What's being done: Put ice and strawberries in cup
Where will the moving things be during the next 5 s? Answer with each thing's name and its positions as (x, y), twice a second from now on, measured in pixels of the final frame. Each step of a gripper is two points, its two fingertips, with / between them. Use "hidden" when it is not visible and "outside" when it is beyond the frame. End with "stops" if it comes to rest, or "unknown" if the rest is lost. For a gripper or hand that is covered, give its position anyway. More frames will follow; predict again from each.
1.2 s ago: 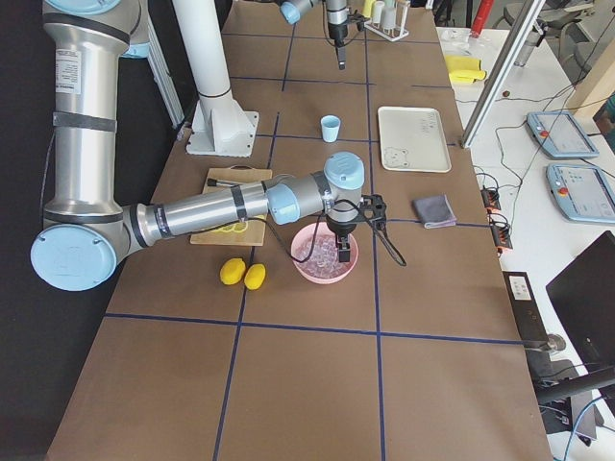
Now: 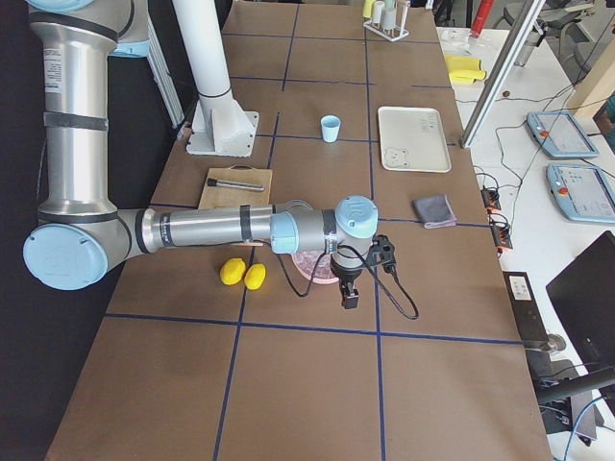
right gripper: (350, 308)/(350, 304) (349, 313)/(349, 309) (349, 318)/(349, 314) (349, 323)/(349, 319) (350, 327)/(350, 323) (351, 326)/(351, 322) (353, 322)/(353, 318) (354, 318)/(354, 314) (358, 318)/(358, 314) (356, 320)/(356, 316) (354, 322)/(354, 318)

